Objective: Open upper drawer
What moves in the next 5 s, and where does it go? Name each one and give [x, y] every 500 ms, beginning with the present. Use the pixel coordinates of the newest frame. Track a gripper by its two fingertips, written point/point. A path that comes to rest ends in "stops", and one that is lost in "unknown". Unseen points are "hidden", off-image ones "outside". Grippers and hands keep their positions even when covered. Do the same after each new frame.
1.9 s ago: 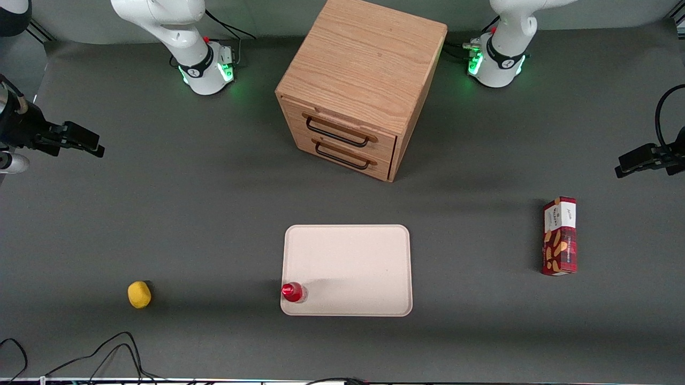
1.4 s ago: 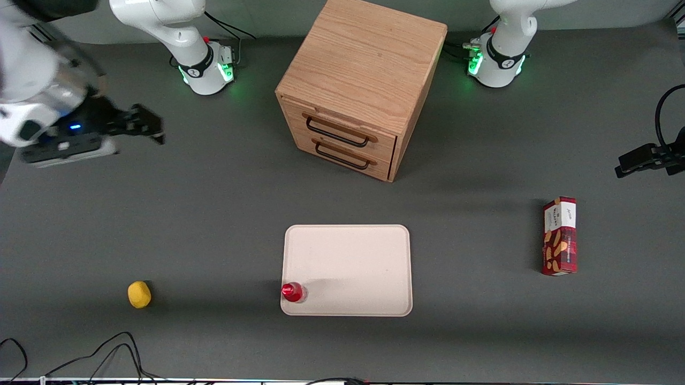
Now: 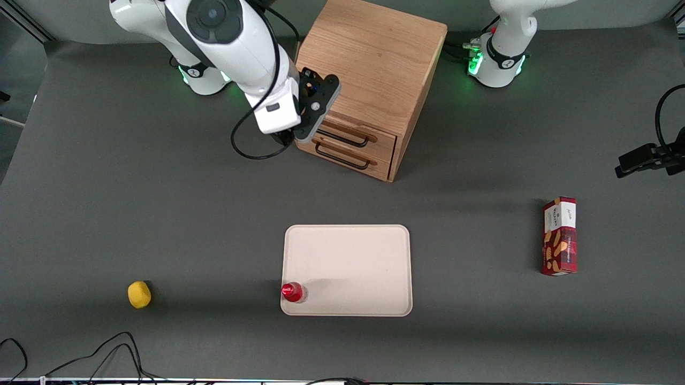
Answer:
upper wooden drawer with black handle: [354, 93] [354, 93] [354, 93] [354, 93] [354, 93] [354, 93] [353, 95] [351, 101] [348, 108] [345, 116] [340, 126]
gripper: [298, 138]/[319, 104] [314, 146]/[328, 112] [319, 153]/[331, 119] [319, 159]/[332, 126] [324, 163]/[335, 131] [325, 165]/[336, 134] [325, 170]/[336, 139] [321, 176]/[333, 146] [317, 186]/[329, 155] [314, 193]/[326, 162] [309, 204]/[321, 173]

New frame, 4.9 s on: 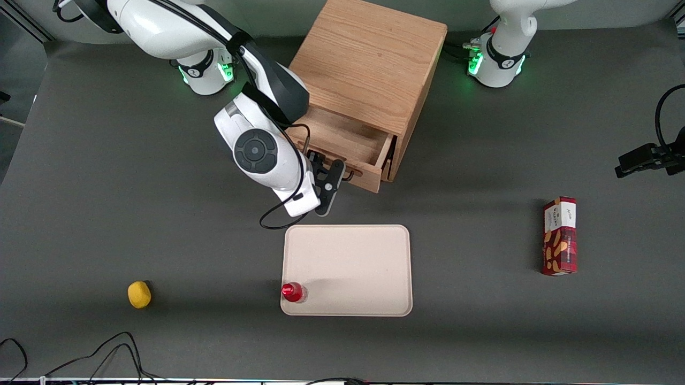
upper wooden drawer with black handle: [341, 124] [338, 132] [335, 138] [333, 143] [329, 153] [326, 160] [323, 166] stops
gripper: [309, 202]/[321, 171] [304, 211]/[317, 179] [300, 216]/[313, 184] [295, 223]/[310, 191] [288, 232]/[303, 200] [282, 240]/[297, 209] [278, 247]/[294, 215] [276, 249]/[293, 217] [255, 255]/[277, 221] [159, 217]/[199, 190] [99, 168]/[139, 160]

